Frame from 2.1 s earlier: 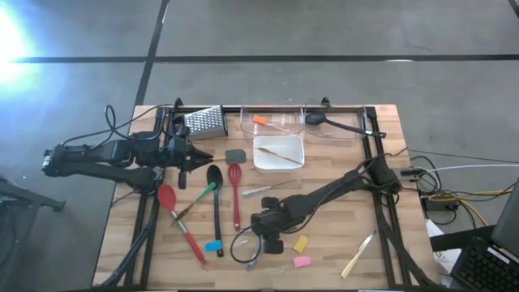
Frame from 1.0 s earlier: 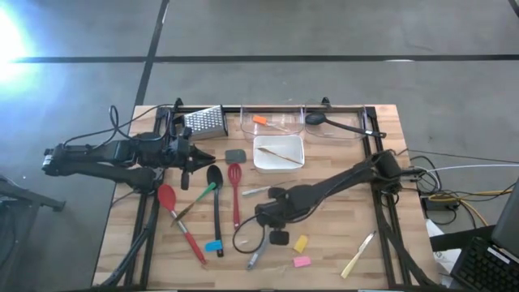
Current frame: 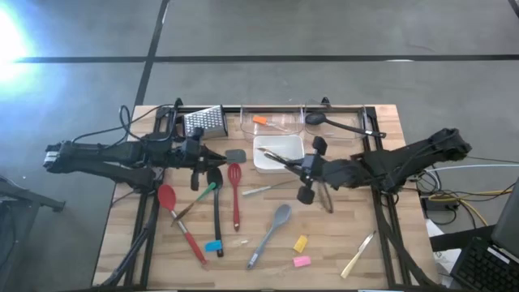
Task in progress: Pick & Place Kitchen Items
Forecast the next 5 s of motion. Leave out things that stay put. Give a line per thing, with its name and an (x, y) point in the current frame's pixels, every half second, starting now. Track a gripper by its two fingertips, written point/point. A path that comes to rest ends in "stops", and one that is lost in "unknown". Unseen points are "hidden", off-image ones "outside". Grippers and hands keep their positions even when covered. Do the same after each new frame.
metal knife with brown handle: (281, 161) (307, 165) (311, 171) (302, 178) (306, 182) (322, 197) (312, 188) (302, 174) (300, 173) (297, 165) (292, 151)
robot's left gripper: (228, 159)/(228, 162) (251, 166)/(251, 169) (276, 180)/(274, 183) (287, 180)/(285, 184) (301, 177)/(299, 181) (299, 187)/(297, 190) (309, 173)/(305, 185) (310, 171)/(306, 184) (309, 174)/(307, 180) (309, 175)/(307, 180) (302, 170)/(302, 171)
robot's right gripper: (286, 166)/(287, 164) (305, 169)/(306, 167) (305, 178)/(305, 176) (299, 182)/(299, 180) (299, 184)/(299, 181) (326, 200)/(325, 198) (317, 185)/(317, 182) (297, 176)/(297, 174) (296, 175)/(296, 173) (297, 176)/(296, 172) (318, 181)/(316, 168)

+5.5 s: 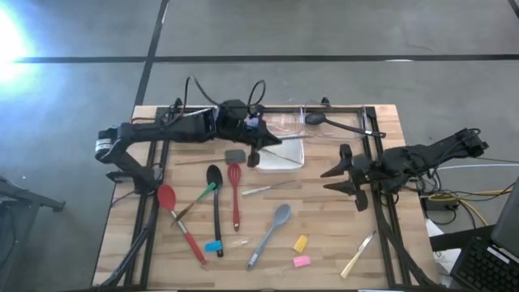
metal knife with brown handle: (288, 138) (287, 141) (295, 157) (292, 156) (287, 156) (285, 155) (282, 155) stops
robot's left gripper: (281, 141)/(281, 141) (281, 145)/(281, 145) (290, 159)/(290, 159) (288, 158)/(288, 158) (284, 158)/(284, 158) (284, 159)/(284, 159) (285, 154)/(285, 155) (286, 151)/(286, 154) (270, 141)/(269, 145) (235, 159)/(235, 164) (222, 172)/(222, 177)
robot's right gripper: (323, 186)/(321, 178) (326, 185)/(324, 178) (336, 179)/(335, 174) (336, 180)/(335, 175) (336, 178)/(335, 174) (336, 177)/(335, 173) (336, 177)/(335, 172) (336, 177)/(335, 173) (336, 177)/(335, 173) (335, 176)/(335, 173) (331, 182)/(330, 178)

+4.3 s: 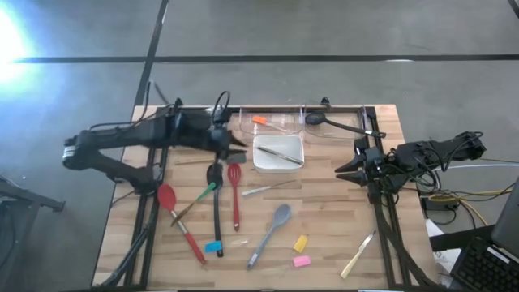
blue-gray serving spoon: (270, 234) (270, 234) (270, 234) (270, 234) (270, 234) (268, 233) (273, 225) (292, 207) (316, 193) (347, 196) (340, 192)
robot's left gripper: (246, 148)/(246, 152) (226, 172)/(225, 176) (222, 169)/(221, 173) (221, 169)/(220, 173) (220, 169)/(220, 173) (219, 170)/(219, 173) (219, 170)/(219, 173) (221, 170)/(221, 173) (252, 169)/(253, 173) (277, 172)/(277, 176) (294, 178)/(294, 181)
robot's right gripper: (335, 176)/(335, 173) (334, 177)/(333, 174) (313, 193)/(312, 189) (285, 216)/(284, 213) (274, 231)/(270, 223) (273, 238)/(269, 231) (278, 233)/(277, 232) (286, 214)/(285, 212) (309, 192)/(309, 190) (335, 201)/(335, 199) (336, 197)/(335, 195)

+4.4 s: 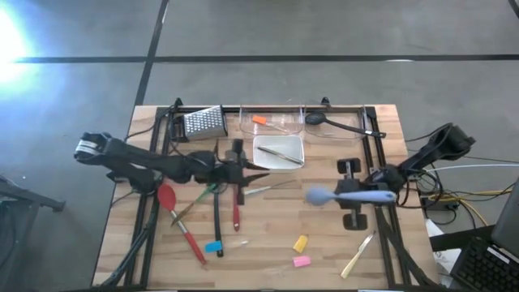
blue-gray serving spoon: (349, 196) (341, 193) (334, 189) (326, 186) (317, 185) (308, 184) (305, 184) (300, 183) (295, 182) (290, 182) (290, 178)
robot's left gripper: (271, 171)/(271, 174) (292, 177)/(292, 180) (301, 180)/(300, 191) (304, 176)/(302, 193) (308, 176)/(306, 193) (310, 178)/(309, 189) (309, 177)/(309, 185) (308, 182)/(308, 185) (299, 180)/(298, 183) (277, 176)/(277, 178) (274, 173)/(273, 175)
robot's right gripper: (336, 198)/(335, 196) (336, 199)/(335, 197) (330, 194)/(330, 192) (314, 185)/(314, 183) (303, 184)/(303, 183) (300, 187)/(300, 186) (300, 187)/(300, 185) (305, 191)/(303, 181) (316, 193)/(314, 184) (314, 194)/(312, 187) (304, 187)/(304, 181)

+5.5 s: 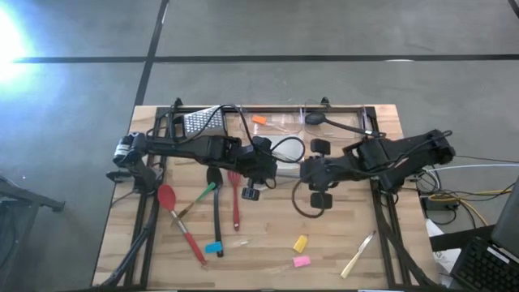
blue-gray serving spoon: (289, 176) (289, 175) (289, 174) (313, 149) (337, 124) (346, 118) (343, 124) (341, 125) (339, 126) (336, 126) (334, 126)
black serving spoon: (342, 126) (342, 126) (342, 126) (342, 126) (342, 126) (342, 126) (342, 126) (345, 123) (346, 121) (348, 119) (349, 117)
robot's left gripper: (272, 174)/(271, 176) (272, 173)/(271, 176) (272, 173)/(271, 176) (271, 159)/(270, 171) (259, 145)/(260, 159) (274, 154)/(273, 169) (277, 155)/(275, 171) (264, 145)/(264, 162) (246, 137)/(247, 154) stops
robot's right gripper: (301, 180)/(301, 173) (298, 179)/(298, 174) (300, 178)/(300, 175) (316, 162)/(317, 160) (353, 126)/(354, 124) (366, 130)/(367, 128) (351, 128)/(352, 126) (347, 129)/(348, 127) (346, 131)/(347, 129) (346, 129)/(349, 126) (348, 125)/(350, 122)

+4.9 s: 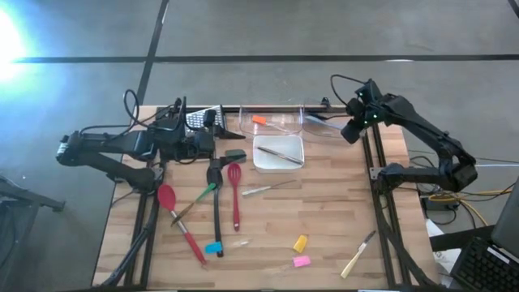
robot's left gripper: (245, 137)/(246, 154) (246, 138)/(247, 155) (242, 144)/(243, 160) (220, 138)/(224, 152) (216, 146)/(220, 159) (225, 148)/(229, 161) (224, 150)/(228, 163) (221, 173)/(223, 186) (230, 225)/(229, 239) (234, 237)/(235, 251) (231, 239)/(232, 252)
robot's right gripper: (347, 126)/(350, 123) (344, 127)/(345, 125) (339, 135)/(340, 134) (323, 140)/(323, 139) (318, 165)/(317, 164) (303, 221)/(303, 221) (278, 247)/(278, 247) (277, 234)/(277, 234) (303, 204)/(303, 204) (308, 199)/(308, 199) (309, 198)/(309, 198)

